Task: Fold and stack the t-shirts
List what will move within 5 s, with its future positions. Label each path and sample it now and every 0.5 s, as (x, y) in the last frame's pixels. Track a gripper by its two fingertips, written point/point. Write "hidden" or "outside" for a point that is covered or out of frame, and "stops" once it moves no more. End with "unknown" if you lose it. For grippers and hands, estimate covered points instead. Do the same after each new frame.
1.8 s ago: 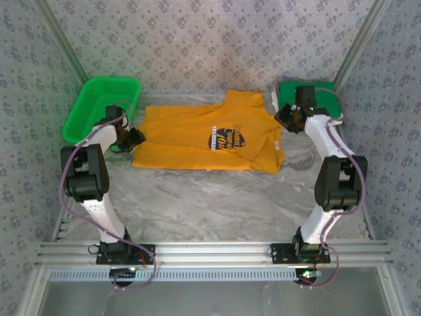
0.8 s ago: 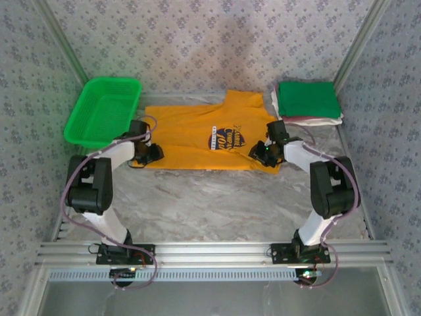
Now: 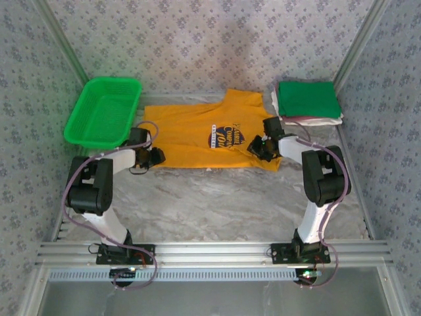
orange printed t-shirt: (213, 134) (213, 134) (213, 134) (213, 134) (213, 134) (213, 134) (214, 136) (212, 137) (210, 138) (213, 145) (216, 153)
robot's left gripper: (157, 161)/(162, 159) (157, 163)/(162, 160) (157, 163)/(162, 160) (157, 163)/(162, 160) (156, 163)/(161, 161) (156, 164)/(161, 161) (155, 165)/(160, 163) (155, 170)/(162, 167) (159, 165)/(167, 162) (159, 169)/(166, 165) (158, 171)/(166, 167)
robot's right gripper: (250, 150)/(253, 153) (252, 151)/(254, 152) (251, 134)/(251, 134) (238, 120)/(242, 122) (267, 140)/(274, 144) (270, 157)/(275, 160) (277, 158)/(277, 159) (280, 156)/(286, 159) (259, 148)/(265, 150) (261, 161)/(265, 164) (266, 159)/(271, 163)

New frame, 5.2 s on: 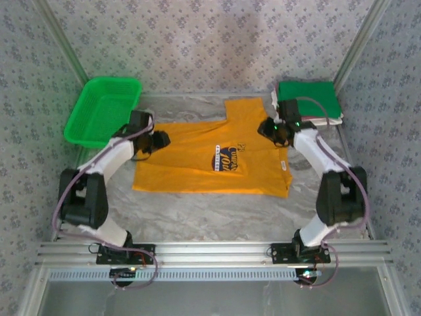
orange printed t-shirt: (216, 155) (217, 156) (219, 164) (222, 176) stops
robot's left gripper: (159, 146)/(167, 142) (164, 144)/(171, 141) (166, 159)/(172, 156) (158, 147)/(166, 142) (147, 148)/(157, 144) (145, 149)/(155, 146) (145, 150)/(153, 147) (151, 147)/(151, 147) (153, 133)/(153, 133) (155, 133)/(155, 133) (156, 135)/(156, 135)
robot's right gripper: (261, 131)/(266, 134) (251, 139)/(256, 141) (257, 156)/(262, 157) (264, 141)/(269, 143) (261, 123)/(266, 126) (262, 125)/(267, 127) (262, 124)/(267, 127) (262, 120)/(267, 123) (260, 116)/(268, 118) (259, 113)/(270, 117) (258, 113)/(260, 114)

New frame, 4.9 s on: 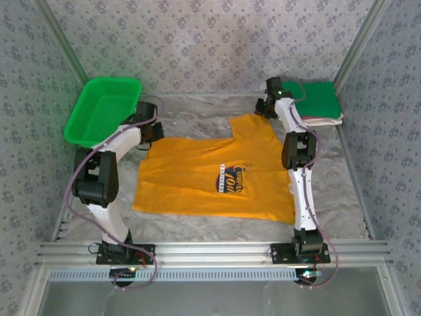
orange printed t-shirt: (222, 174) (221, 173) (220, 165) (217, 162) (218, 163) (216, 166) (214, 170) (213, 173) stops
robot's left gripper: (156, 135)/(156, 135) (150, 133)/(150, 133) (147, 130)/(147, 130) (146, 126)/(146, 126) (147, 131)/(147, 131) (144, 136)/(144, 136) (138, 141)/(138, 141) (137, 158)/(142, 156) (148, 148)/(155, 146) (163, 153)/(170, 152) (161, 157)/(168, 157)
robot's right gripper: (258, 113)/(261, 114) (259, 107)/(259, 107) (260, 93)/(261, 93) (262, 91)/(262, 92) (266, 96)/(267, 96) (271, 109)/(272, 109) (276, 124)/(277, 124) (275, 147)/(279, 147) (257, 148)/(264, 148) (246, 155)/(257, 154) (249, 156)/(250, 156)

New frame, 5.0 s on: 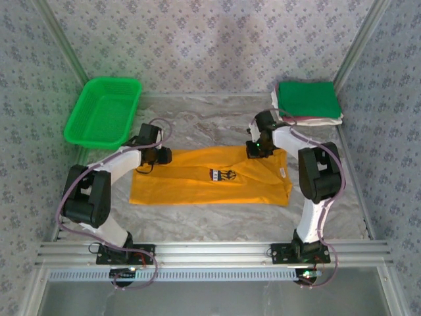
orange printed t-shirt: (213, 176) (213, 176) (213, 176) (213, 176) (214, 175) (213, 173) (211, 172) (207, 170) (201, 169) (203, 167) (207, 160)
robot's left gripper: (161, 158)/(168, 157) (160, 160)/(168, 159) (159, 159)/(167, 159) (151, 155)/(158, 153) (148, 155)/(151, 154) (144, 179)/(148, 176) (157, 148)/(163, 147) (167, 157)/(173, 156) (165, 182)/(170, 181) (174, 167)/(179, 165) (181, 147)/(184, 146)
robot's right gripper: (249, 156)/(250, 156) (245, 167)/(245, 167) (239, 191)/(249, 190) (249, 165)/(257, 166) (252, 163)/(258, 164) (243, 138)/(249, 141) (252, 138)/(260, 141) (251, 160)/(258, 163) (234, 126)/(241, 128) (227, 140)/(235, 142) (228, 149)/(234, 150)

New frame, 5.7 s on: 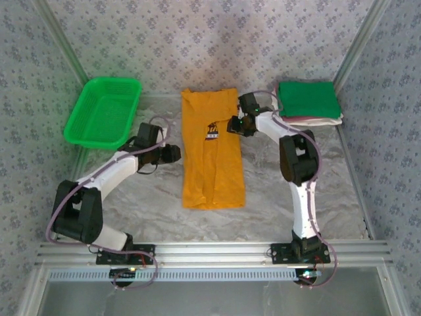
robot's left gripper: (172, 156)/(179, 154) (187, 182)/(195, 181) (189, 191)/(189, 191) (181, 190)/(181, 190) (171, 188)/(171, 188) stops
robot's right gripper: (230, 129)/(237, 131) (208, 178)/(214, 179) (200, 187)/(204, 188) (194, 187)/(195, 187) (177, 186)/(180, 186) (182, 176)/(187, 177) (199, 192)/(204, 194) (191, 196)/(196, 197) (187, 195)/(191, 196) (188, 195)/(189, 195) (194, 193)/(195, 193)

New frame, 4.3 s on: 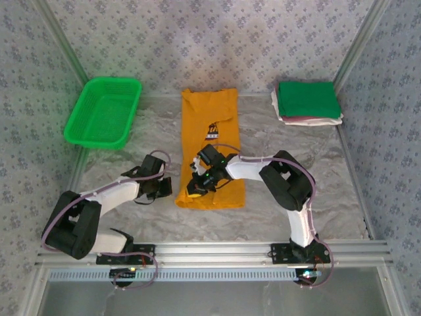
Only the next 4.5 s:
robot's left gripper: (169, 191)/(169, 191) (169, 190)/(169, 190) (169, 189)/(169, 189) (169, 189)/(169, 189) (171, 184)/(171, 184) (188, 171)/(188, 171) (192, 175)/(192, 175) (189, 176)/(189, 176) (184, 181)/(184, 181) (181, 177)/(181, 177)
robot's right gripper: (188, 195)/(188, 196) (191, 193)/(191, 194) (202, 194)/(202, 194) (212, 201)/(212, 201) (213, 187)/(216, 187) (200, 151)/(206, 152) (198, 147)/(203, 148) (203, 149)/(203, 149) (206, 142)/(206, 142) (209, 140)/(214, 141)

